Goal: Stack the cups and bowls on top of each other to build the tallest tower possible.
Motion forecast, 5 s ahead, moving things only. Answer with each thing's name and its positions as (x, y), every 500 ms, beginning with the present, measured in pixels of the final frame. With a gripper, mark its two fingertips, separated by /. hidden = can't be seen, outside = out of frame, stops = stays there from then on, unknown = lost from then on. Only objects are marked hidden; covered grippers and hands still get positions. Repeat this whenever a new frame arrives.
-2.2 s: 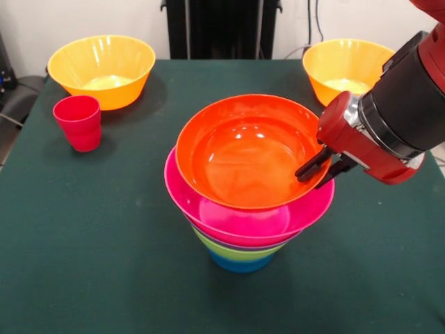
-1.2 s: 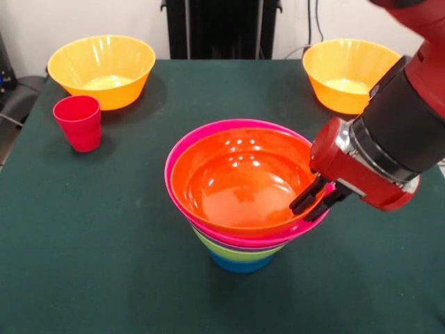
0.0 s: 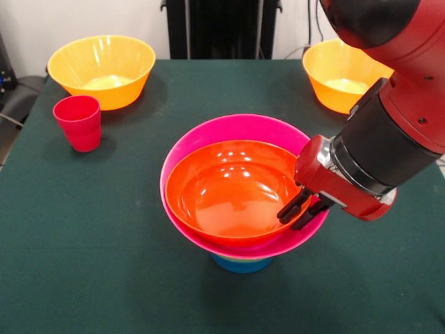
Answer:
orange bowl: (238, 193) (233, 183) (238, 186) (237, 189) (237, 189) (238, 189) (240, 185) (243, 177) (244, 174) (243, 175) (245, 180)
gripper: (290, 224)/(290, 224) (287, 212)/(287, 212) (292, 213)/(292, 213) (290, 218)/(290, 218) (292, 218)/(292, 218) (294, 216)/(294, 216) (295, 211)/(295, 211) (299, 199)/(299, 199) (299, 193)/(299, 193) (298, 193)/(298, 193) (299, 194)/(296, 192)

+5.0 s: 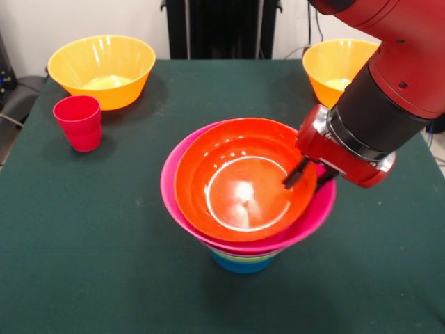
orange bowl: (245, 180) (251, 191) (250, 195) (250, 193) (252, 192) (255, 194) (260, 198) (261, 200) (257, 198) (253, 195) (236, 193)
pink bowl: (248, 186) (255, 191) (251, 193) (250, 193) (250, 193) (251, 193) (254, 193) (254, 193) (252, 194) (250, 194) (232, 193)
gripper: (299, 194)/(296, 192) (308, 199)/(281, 183) (307, 196)/(280, 179) (307, 192)/(280, 175) (309, 185)/(281, 168) (315, 185)/(287, 168) (323, 188)/(293, 171) (327, 195)/(297, 179) (326, 193)/(295, 179) (318, 182)/(287, 168) (300, 176)/(270, 162)

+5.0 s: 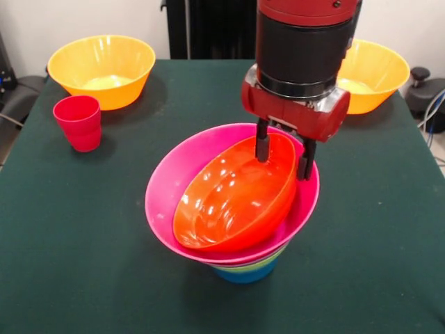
orange bowl: (236, 193) (241, 195) (249, 200) (247, 204) stops
pink bowl: (232, 193) (239, 196) (243, 197) stops
gripper: (300, 176)/(270, 162) (308, 183)/(277, 169) (319, 188)/(289, 175) (329, 186)/(297, 173) (340, 179)/(307, 167) (355, 169)/(321, 158) (386, 152)/(349, 143) (425, 107)/(386, 100) (359, 67)/(331, 59) (293, 56)/(273, 46) (262, 72)/(245, 62)

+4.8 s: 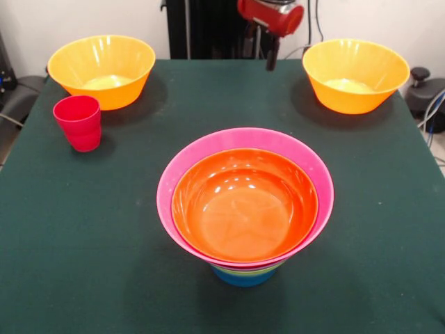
gripper: (265, 69)/(248, 59) (274, 70)/(258, 61) (312, 59)/(295, 50) (348, 49)/(329, 40) (372, 67)/(352, 57) (390, 93)/(368, 82) (397, 99)/(375, 88) (405, 109)/(382, 98) (410, 102)/(389, 91) (394, 94)/(375, 83) (375, 100)/(358, 90)

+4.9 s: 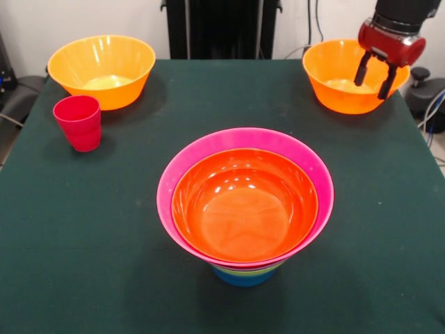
yellow bowl: (355, 75) (353, 73) (342, 65) (344, 67) (341, 72) (335, 89) (341, 92) (333, 89) (324, 88) (347, 60) (388, 45)
gripper: (380, 96)/(362, 86) (366, 113)/(349, 103) (364, 119)/(348, 109) (368, 119)/(352, 109) (374, 116)/(359, 105) (387, 111)/(372, 99) (389, 110)/(382, 103) (375, 112)/(372, 108) (356, 105)/(355, 104) (388, 73)/(388, 73) outside

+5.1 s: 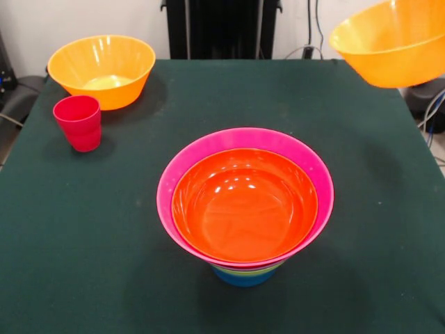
yellow bowl: (396, 42) (372, 51) (352, 60) (349, 54) (352, 37) (324, 46) (272, 66) (245, 73) (252, 77) (277, 82) (293, 79)
gripper: outside outside (417, 82)/(417, 82) (416, 81)/(416, 81) (426, 58)/(426, 58) (396, 74)/(396, 74) (330, 106)/(330, 106) (301, 117)/(301, 117) (311, 122)/(311, 122) (343, 129)/(343, 129) (360, 123)/(360, 123)

